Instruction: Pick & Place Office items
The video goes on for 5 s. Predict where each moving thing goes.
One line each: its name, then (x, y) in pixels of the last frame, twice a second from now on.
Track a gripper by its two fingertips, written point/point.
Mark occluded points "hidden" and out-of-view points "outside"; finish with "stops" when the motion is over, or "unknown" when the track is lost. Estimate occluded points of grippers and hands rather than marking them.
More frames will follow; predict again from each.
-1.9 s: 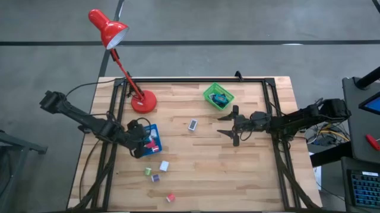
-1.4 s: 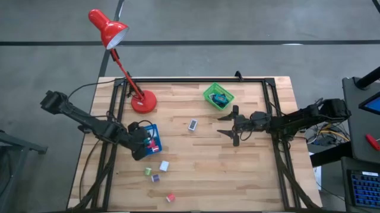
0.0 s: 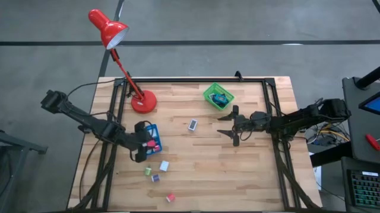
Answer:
robot's left gripper: (155, 140)/(155, 147) (158, 144)/(157, 152) (155, 155)/(153, 163) (154, 165)/(151, 173) (157, 185)/(152, 193) (163, 192)/(158, 201) (167, 190)/(163, 199) (169, 190)/(168, 199) (170, 192)/(171, 200) (170, 191)/(172, 199) (170, 194)/(172, 202)

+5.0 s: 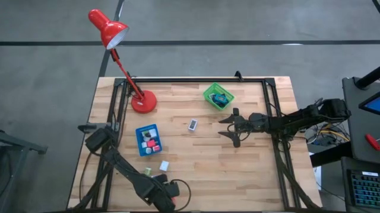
red and white stamp: (170, 198) (170, 199) hidden hidden (179, 201) (188, 210) (194, 208) (178, 177) (166, 156) (157, 143) (155, 138)
robot's left gripper: (170, 194)/(172, 202) (170, 194)/(171, 200) (172, 195)/(171, 201) (177, 194)/(176, 200) (183, 197)/(182, 203) (191, 207)/(189, 212) (196, 207)/(193, 212) (181, 174)/(179, 180) (168, 151)/(167, 157) (160, 142)/(160, 148) (159, 137)/(159, 143)

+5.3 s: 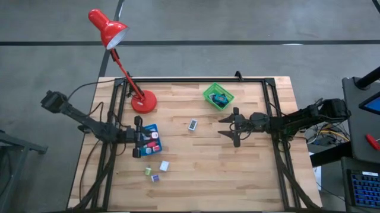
robot's left gripper: (157, 134)/(157, 140) (155, 132)/(155, 138) (154, 130)/(154, 135) (151, 130)/(151, 135) (150, 134)/(151, 138) (151, 136)/(151, 141) (152, 137)/(152, 142) (151, 140)/(151, 145) (152, 139)/(152, 145) (152, 137)/(152, 145) (161, 130)/(160, 138)

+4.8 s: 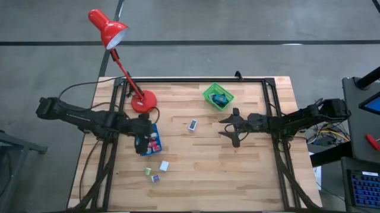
white rectangular stamp with dark label: (193, 125) (193, 125) (193, 125) (193, 125) (193, 125) hidden hidden hidden (191, 128) (187, 133) (180, 141)
robot's left gripper: (157, 132)/(156, 140) (164, 129)/(164, 137) (164, 129)/(163, 138) (163, 128)/(162, 136) (161, 126)/(160, 135) (161, 126)/(160, 135) (161, 126)/(160, 135) (161, 126)/(160, 135) (161, 123)/(160, 132) (157, 117)/(157, 127) (152, 114)/(153, 124)
robot's right gripper: (218, 132)/(218, 123) (212, 123)/(213, 112) (208, 127)/(206, 115) (198, 131)/(192, 119) (196, 129)/(189, 118) (197, 132)/(190, 122) (196, 133)/(189, 123) (195, 132)/(190, 126) (193, 134)/(191, 130) (190, 139)/(188, 135) (183, 145)/(180, 141)

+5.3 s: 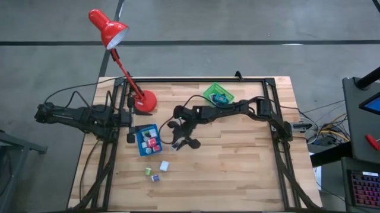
white rectangular stamp with dark label: (176, 146) (173, 148) (172, 143) (177, 128) (188, 113) (198, 103) (206, 97) (210, 94) (215, 91) (216, 93) (216, 95)
robot's right gripper: (177, 150)/(173, 146) (172, 157)/(168, 153) (171, 148)/(169, 143) (174, 131)/(174, 126) (187, 113)/(188, 108) (198, 103)/(200, 99) (203, 94)/(206, 90) (211, 90)/(214, 86) (213, 92)/(216, 89) (214, 95)/(217, 92) (215, 95)/(217, 92)

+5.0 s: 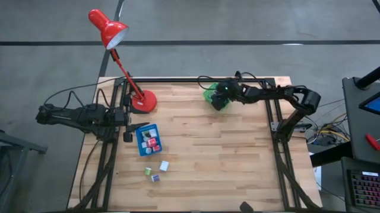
robot's left gripper: (149, 113)/(150, 122) (149, 113)/(150, 122) (149, 113)/(150, 122) (149, 113)/(150, 122) (149, 113)/(150, 122) (149, 113)/(150, 122) (150, 113)/(150, 123) (150, 115)/(150, 124) (156, 122)/(156, 131) (160, 131)/(158, 140) (157, 144)/(154, 152)
robot's right gripper: (215, 95)/(217, 92) (216, 98)/(218, 95) (216, 98)/(218, 95) (212, 99)/(219, 92) (208, 94)/(215, 85) (200, 91)/(207, 81) (194, 104)/(197, 94) (203, 119)/(205, 109) (219, 127)/(220, 117) (221, 135)/(222, 125) (221, 137)/(222, 127)

